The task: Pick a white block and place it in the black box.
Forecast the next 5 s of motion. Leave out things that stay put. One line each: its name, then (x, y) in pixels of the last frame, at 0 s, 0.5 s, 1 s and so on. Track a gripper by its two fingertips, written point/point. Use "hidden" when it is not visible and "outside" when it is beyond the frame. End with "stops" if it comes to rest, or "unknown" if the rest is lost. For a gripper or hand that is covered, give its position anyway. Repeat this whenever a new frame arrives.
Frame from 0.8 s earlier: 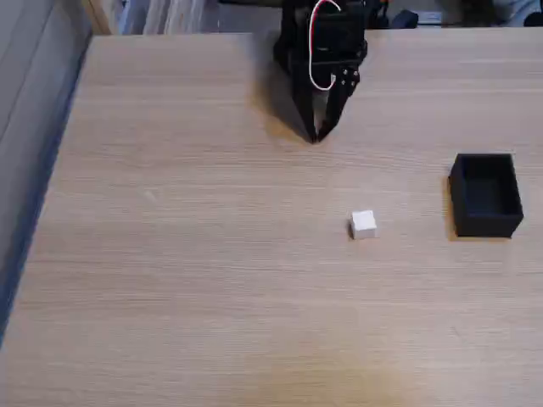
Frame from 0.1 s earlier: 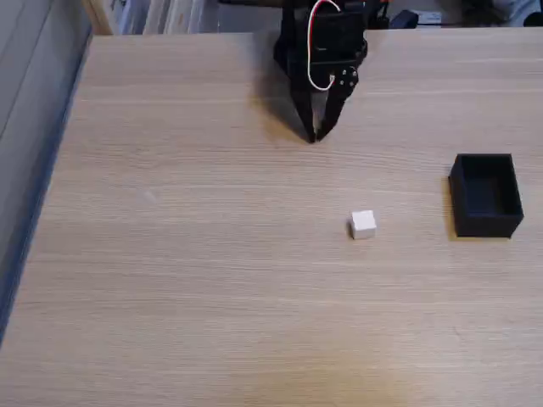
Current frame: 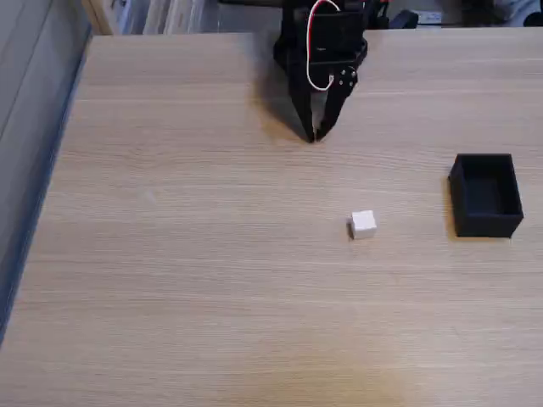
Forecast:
gripper: (316, 139)/(316, 139) (311, 139)/(311, 139) (313, 139)/(313, 139) (314, 139)/(314, 139) (314, 139)/(317, 139) (318, 140)/(347, 141) (333, 153)/(365, 153) (340, 174)/(374, 175) (346, 196)/(380, 196) (350, 217)/(386, 218) (349, 227)/(383, 229)

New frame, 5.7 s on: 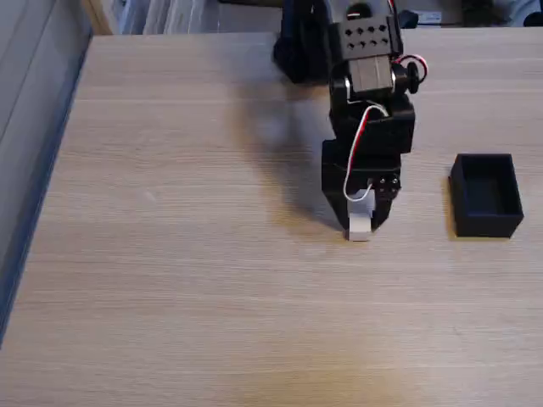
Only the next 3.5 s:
white block: (360, 227) (359, 198) (408, 181) (457, 163) (495, 153) (491, 174) (486, 196) (482, 213)
gripper: (351, 231)/(367, 232) (349, 207)/(364, 207) (429, 161)/(443, 156) (472, 161)/(488, 156) (483, 159)/(498, 154) (493, 158)/(515, 150) (397, 153)/(397, 153) (324, 145)/(324, 145)

